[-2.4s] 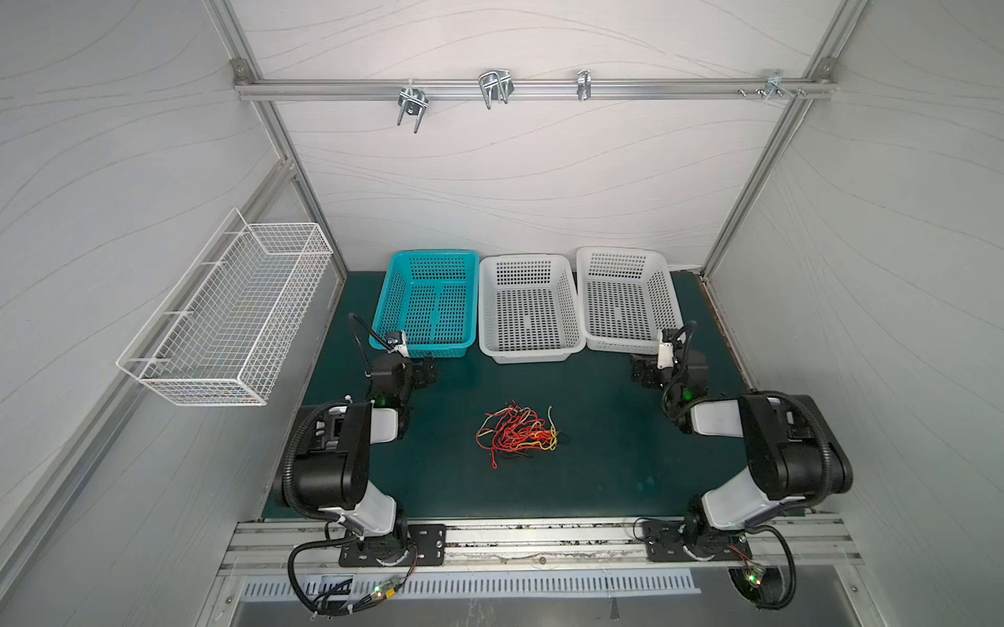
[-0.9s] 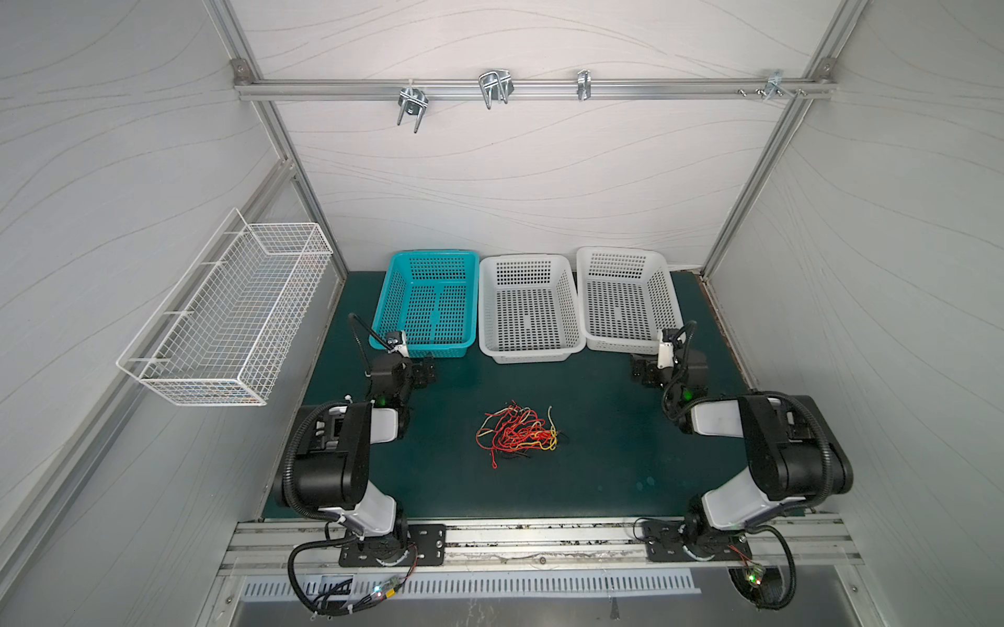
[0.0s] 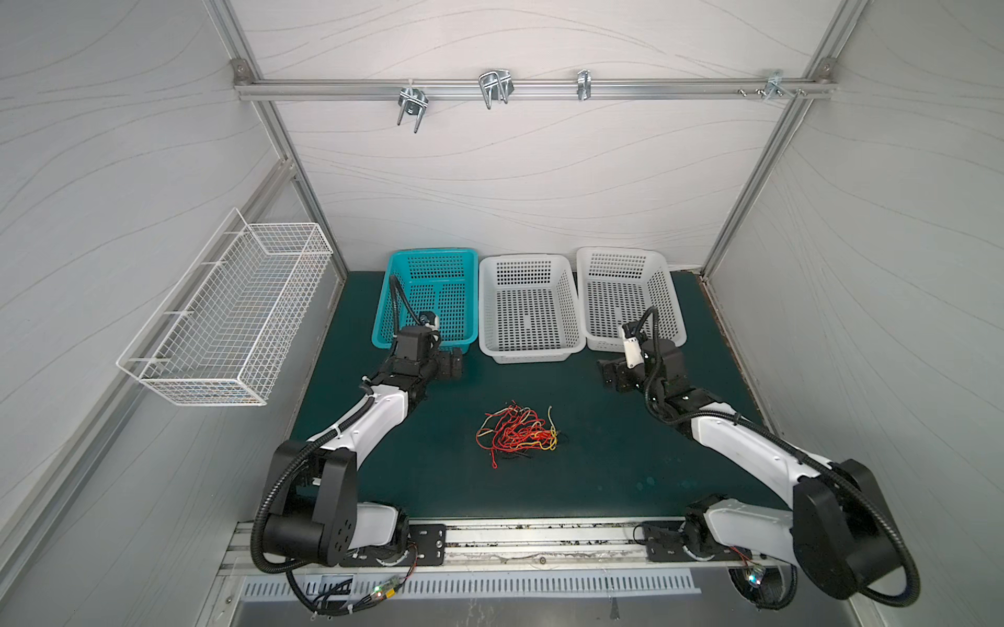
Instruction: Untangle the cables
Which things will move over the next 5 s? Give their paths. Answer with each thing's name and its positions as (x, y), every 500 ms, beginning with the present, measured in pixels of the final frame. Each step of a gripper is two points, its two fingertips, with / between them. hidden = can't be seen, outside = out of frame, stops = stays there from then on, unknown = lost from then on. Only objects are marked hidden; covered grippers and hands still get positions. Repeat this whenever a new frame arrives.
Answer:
red cable bundle: (513, 431) (513, 431) (513, 431) (512, 430) (515, 418) (521, 390) (530, 397) (529, 387) (527, 381) (530, 386) (532, 391)
long yellow cable: (516, 433) (516, 433) (516, 433) (514, 432) (516, 421) (521, 395) (529, 401) (525, 390) (525, 384) (528, 388) (530, 391)
short yellow cable: (546, 434) (546, 434) (546, 436) (545, 437) (542, 430) (540, 404) (551, 414) (551, 404) (549, 398) (550, 403) (551, 409)
black cable: (518, 440) (518, 440) (518, 440) (516, 439) (515, 424) (516, 392) (522, 395) (524, 387) (524, 381) (527, 384) (529, 387)
black cable: (508, 434) (508, 434) (508, 434) (503, 431) (499, 420) (493, 398) (493, 404) (491, 404) (493, 401) stops
left gripper: (461, 356)/(461, 375) (499, 373)/(499, 393) (507, 379)/(505, 404) (502, 379)/(500, 405) (501, 381)/(499, 406) (502, 387)/(500, 404) (504, 393)/(500, 412) (497, 403)/(494, 422) (500, 403)/(497, 423) (499, 396)/(496, 416) (497, 388)/(494, 410)
right gripper: (599, 365)/(602, 384) (552, 392)/(560, 411) (540, 420)/(551, 439) (543, 426)/(554, 445) (543, 418)/(554, 437) (538, 387)/(549, 409) (552, 390)/(560, 412) (554, 386)/(562, 408) (552, 378)/(560, 398) (560, 384)/(566, 403) (568, 389)/(573, 408)

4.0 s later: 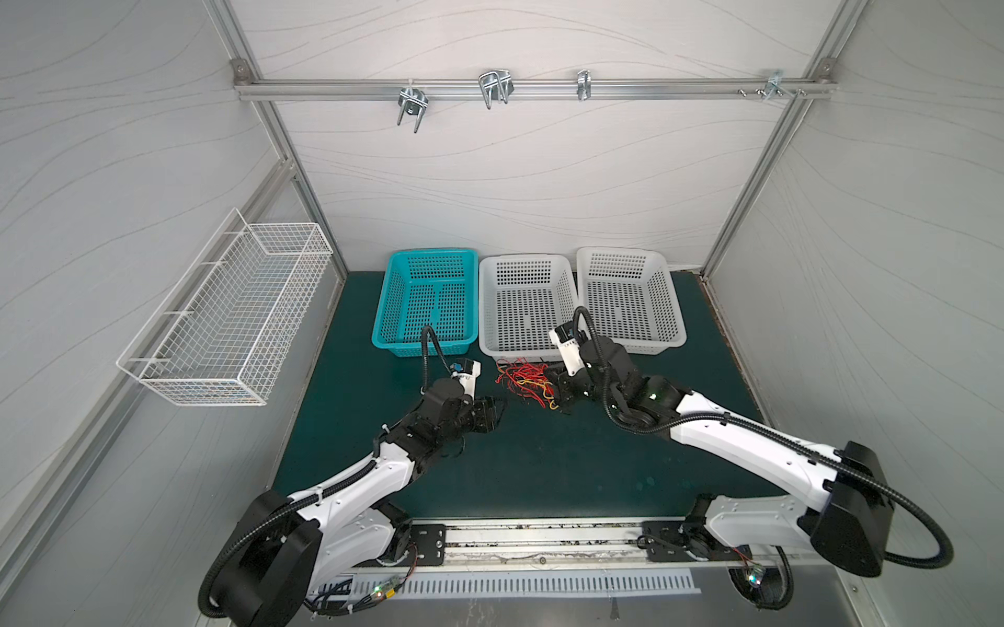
red cable bundle: (527, 381) (530, 386) (532, 391) (535, 397) (547, 393) (553, 391) (541, 394) (533, 396) stops
long yellow cable: (525, 384) (528, 388) (530, 391) (532, 395) (537, 392) (534, 391) (532, 397) (527, 399) (525, 400) (525, 401) (517, 409)
short yellow cable: (549, 398) (550, 403) (551, 409) (552, 414) (565, 411) (587, 407) stops
black cable: (493, 401) (492, 398) (492, 395) (491, 392) (477, 376) (452, 358) (465, 364) (465, 374) stops
left gripper: (500, 403)/(497, 423) (499, 396)/(496, 416) (497, 388)/(494, 410) (496, 381)/(493, 403) (468, 372)/(466, 391) (444, 365)/(444, 381) (461, 364)/(459, 387) (468, 364)/(467, 389) stops
right gripper: (552, 378)/(560, 398) (560, 384)/(566, 403) (568, 389)/(573, 408) (576, 395)/(579, 412) (602, 398)/(604, 412) (625, 402)/(626, 416) (604, 397)/(607, 414) (561, 369)/(569, 389) (511, 362)/(521, 378) (500, 364)/(510, 378) (511, 345)/(519, 356)

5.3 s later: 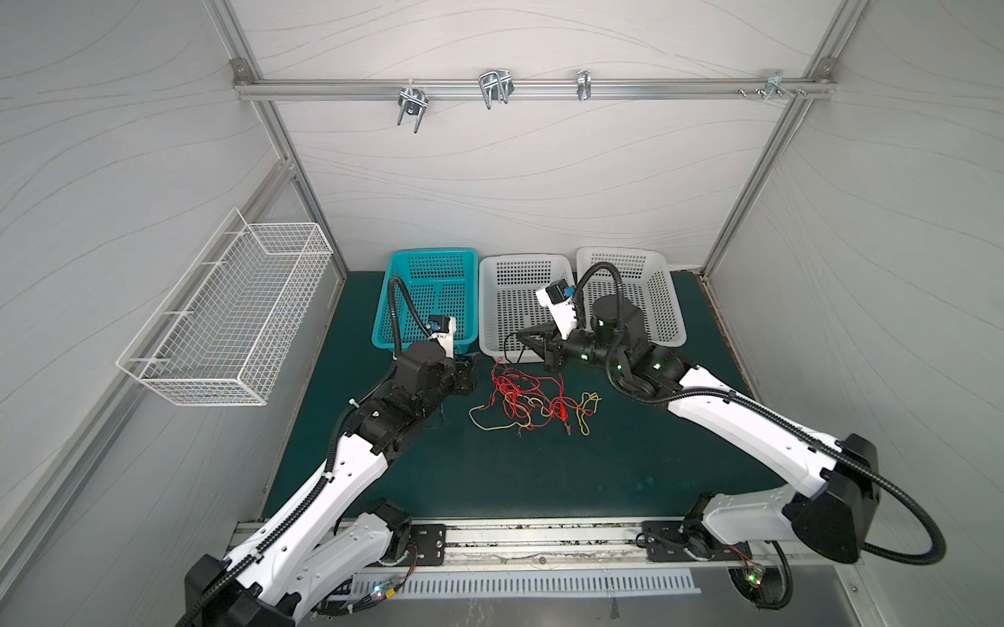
black cable: (513, 357) (521, 334) (523, 316) (523, 304) (529, 302) (536, 297) (542, 295) (548, 292) (553, 297) (553, 305) (538, 308)
left gripper: (474, 365)/(472, 389) (490, 364)/(486, 386) (503, 366)/(498, 388) (515, 366)/(508, 388) (526, 353)/(517, 376) (539, 338)/(528, 361) (545, 342)/(532, 364) (551, 346)/(536, 368) (553, 328)/(537, 351) (553, 304)/(538, 329) (549, 288)/(537, 316)
right gripper: (518, 334)/(524, 343) (526, 305)/(531, 312) (535, 283)/(539, 290) (543, 269)/(547, 277) (544, 268)/(549, 276) (551, 266)/(555, 274) (558, 263)/(562, 271) (565, 261)/(570, 269) (569, 289)/(574, 298) (566, 322)/(571, 332) (545, 322)/(553, 335)

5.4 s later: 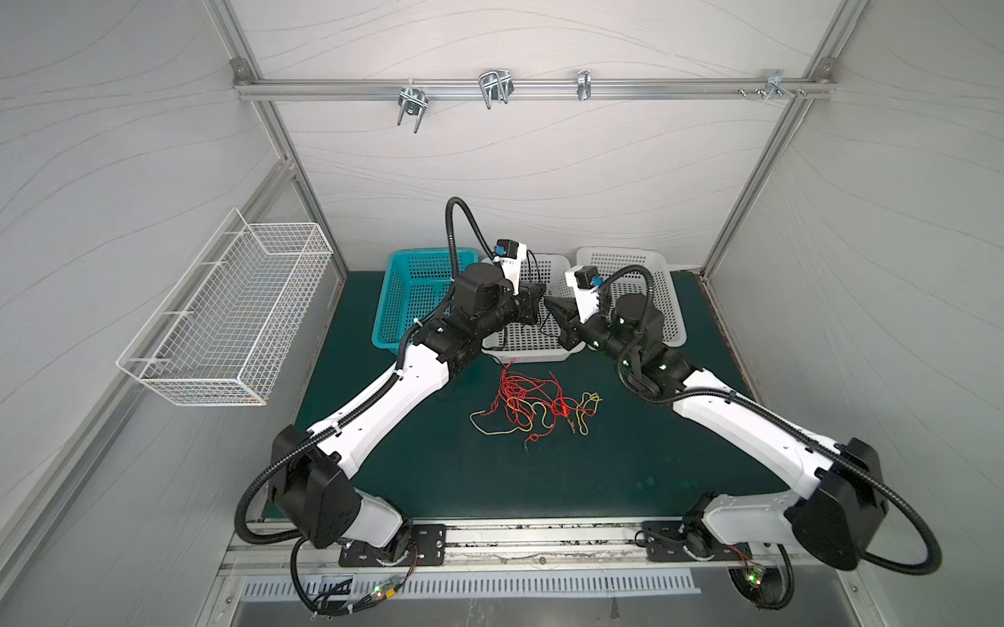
black cable: (530, 303) (532, 310) (533, 318) (531, 322) (530, 326) (530, 328) (530, 328) (530, 328) (530, 328) (530, 328) hidden
black cable: (482, 392) (482, 392) (482, 392) (482, 392) (482, 392) (482, 392) (482, 392) (482, 392) (483, 389) (486, 384) (497, 368)
left gripper: (544, 288)/(538, 317) (537, 301)/(534, 324) (530, 313)/(528, 332) (520, 319)/(518, 340) (506, 329)/(503, 351) (474, 352)/(471, 371) (457, 361)/(453, 378) (451, 363)/(448, 380) (451, 363)/(448, 380) (454, 362)/(451, 379) (478, 365)/(474, 383)
right gripper: (544, 299)/(554, 318) (546, 303)/(552, 322) (546, 307)/(549, 325) (537, 312)/(544, 330) (522, 325)/(532, 342) (485, 365)/(495, 380) (468, 376)/(478, 391) (462, 374)/(470, 389) (466, 366)/(473, 379) (474, 354)/(481, 365) (489, 334)/(496, 345)

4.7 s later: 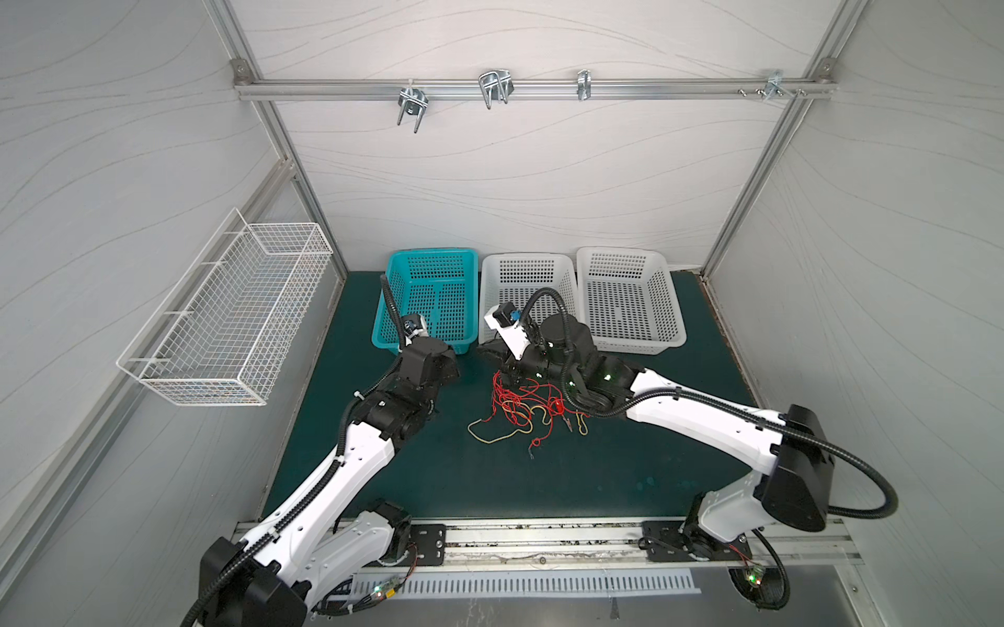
red cable bundle: (529, 401) (534, 401) (537, 401) (536, 398) (524, 393) (514, 390) (507, 393) (516, 393) (538, 398) (544, 405) (540, 407)
long yellow cable: (511, 422) (512, 423) (513, 423) (513, 420) (506, 416) (497, 410) (493, 422) (504, 426) (523, 423) (533, 423) (535, 426)
short yellow cable: (582, 412) (583, 412) (584, 412) (585, 411) (577, 412) (569, 410) (561, 405) (563, 398) (584, 390) (603, 390) (611, 394)
black cable: (491, 376) (502, 362) (509, 353) (512, 346) (514, 327) (514, 313) (512, 311) (506, 303) (489, 294) (486, 288) (503, 276)
left gripper: (458, 362)/(455, 379) (491, 367)/(487, 386) (515, 368)/(509, 389) (522, 359)/(514, 382) (518, 349)/(513, 373) (513, 345)/(510, 369) (510, 344)/(507, 369) (508, 337)/(505, 362) (495, 329)/(492, 353) (494, 322)/(491, 346) (510, 300)/(507, 323)
right gripper: (482, 346)/(489, 357) (493, 326)/(500, 337) (500, 313)/(507, 324) (503, 309)/(510, 321) (525, 352)/(534, 369) (539, 388)/(549, 408) (534, 384)/(543, 402) (541, 389)/(550, 406) (559, 393)/(565, 411) stops

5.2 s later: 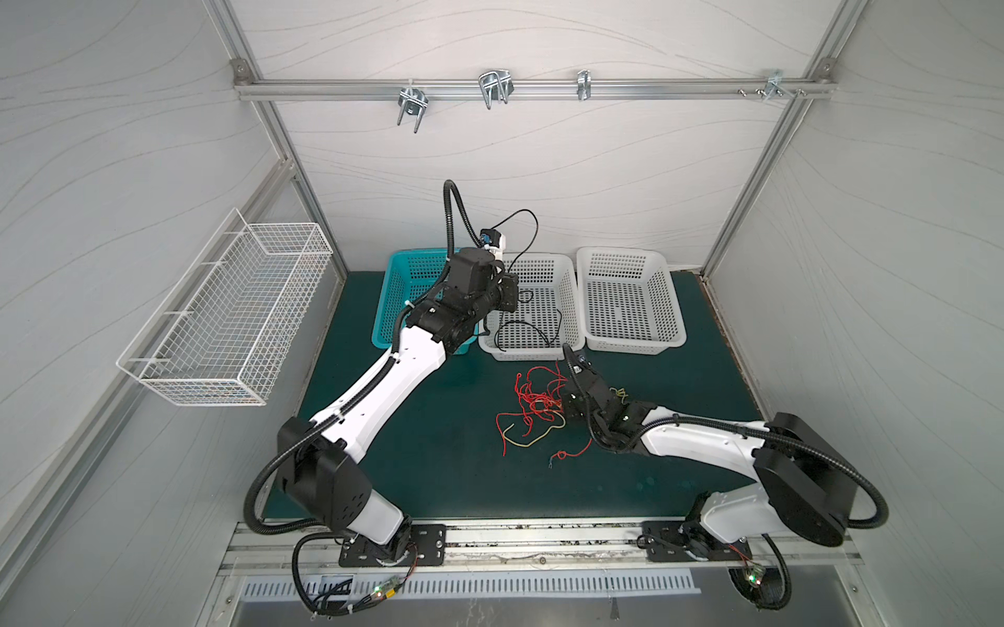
short yellow cable: (612, 395) (612, 395) (612, 395) (612, 395) hidden (611, 410) (617, 414) (625, 407) hidden hidden (612, 328)
black cable: (511, 268) (528, 283) (535, 306) (531, 317) (530, 324) stops
left gripper: (518, 285)/(515, 307) (534, 291)/(531, 310) (540, 296)/(537, 315) (538, 292)/(535, 314) (537, 305)/(532, 325) (536, 326)/(530, 346) (535, 333)/(529, 355) (535, 335)/(529, 357) (536, 343)/(528, 364) (536, 350)/(527, 371) (533, 355)/(525, 376)
right gripper: (563, 400)/(568, 417) (562, 402)/(567, 419) (559, 403)/(565, 420) (557, 396)/(563, 413) (567, 385)/(572, 402) (607, 379)/(609, 396) (605, 390)/(609, 405) (605, 382)/(609, 397) (609, 337)/(610, 354) (610, 313)/(609, 331) (609, 305)/(607, 323)

